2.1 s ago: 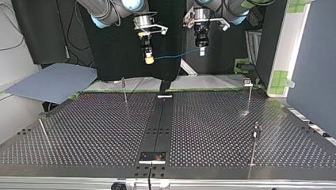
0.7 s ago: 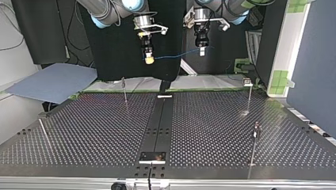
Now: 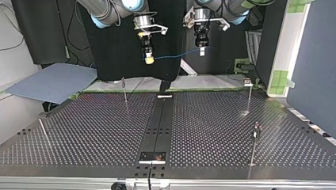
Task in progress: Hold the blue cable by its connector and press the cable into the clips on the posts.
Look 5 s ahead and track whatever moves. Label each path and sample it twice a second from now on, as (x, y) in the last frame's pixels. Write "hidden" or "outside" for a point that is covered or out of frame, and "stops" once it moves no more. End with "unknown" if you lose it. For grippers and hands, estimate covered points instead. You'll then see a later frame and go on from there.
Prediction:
blue cable: (184, 54) (184, 54) (184, 54) (184, 54) (184, 52) (184, 51) (184, 50) (184, 48) (184, 45) (185, 49) (187, 63)
robot's left gripper: (202, 55) (202, 55) (202, 55) (202, 55) (202, 55) (203, 51) (203, 50) (203, 50) (204, 48) (209, 50) (211, 58)
robot's right gripper: (150, 60) (150, 60) (150, 60) (150, 60) (150, 60) (150, 60) (150, 60) (150, 53) (147, 49) (148, 53) (152, 63)

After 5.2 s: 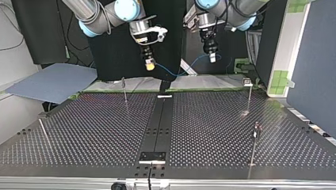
blue cable: (188, 69) (194, 74) (200, 80) (207, 85) (216, 91) (226, 96) (233, 102) (238, 111) (242, 119) (241, 123) (239, 124)
robot's left gripper: (213, 61) (217, 71) (226, 80) (242, 84) (252, 85) (259, 96) (272, 111) (282, 122) (287, 133) (281, 140) (283, 146)
robot's right gripper: (151, 65) (151, 74) (153, 84) (159, 86) (170, 90) (176, 94) (186, 98) (185, 105) (187, 109) (181, 114) (175, 117)

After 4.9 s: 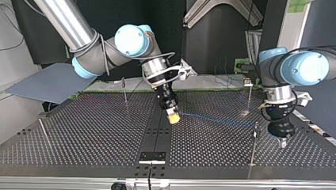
blue cable: (239, 123) (236, 124) (237, 139) (237, 140) (236, 139) stops
robot's left gripper: (284, 146) (288, 155) (287, 159) (287, 159) (283, 154) (283, 147) (278, 132) (272, 119) (270, 110) (261, 107) (259, 106)
robot's right gripper: (176, 116) (170, 125) (167, 133) (168, 133) (169, 132) (168, 132) (169, 131) (170, 130) stops

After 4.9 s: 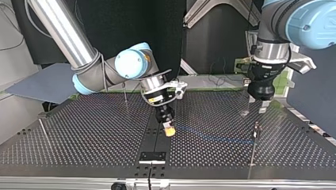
blue cable: (234, 140) (234, 140) (234, 140) (234, 140) (234, 140) (234, 140) (234, 140) (234, 142) (237, 146) (241, 145) (245, 142)
robot's left gripper: (258, 106) (260, 106) (267, 105) (270, 106) (278, 115) (269, 118) (264, 117) (264, 111) (261, 108) (258, 108) (265, 103)
robot's right gripper: (171, 129) (172, 128) (172, 127) (172, 127) (172, 127) (172, 127) (172, 127) (173, 130) (182, 141) (195, 139) (208, 135)

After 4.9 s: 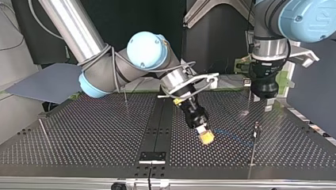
blue cable: (246, 141) (244, 147) (247, 145) (253, 135) (260, 123) (252, 117) (228, 112) (205, 108) (191, 103) (192, 97) (193, 92)
robot's left gripper: (263, 104) (270, 102) (272, 101) (283, 96) (285, 95) (284, 94) (265, 95) (247, 94) (244, 93) stops
robot's right gripper: (208, 135) (205, 149) (212, 146) (230, 138) (243, 141) (231, 147) (194, 149) (163, 140) (172, 118) (176, 100) (175, 102)

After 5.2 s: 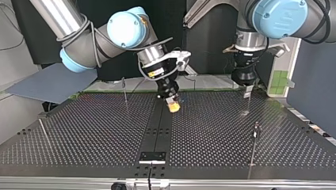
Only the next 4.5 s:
robot's left gripper: (242, 91) (233, 88) (225, 89) (216, 90) (207, 91) (197, 91) (191, 91) (192, 96) (190, 100) (187, 104)
robot's right gripper: (176, 104) (173, 106) (168, 108) stops

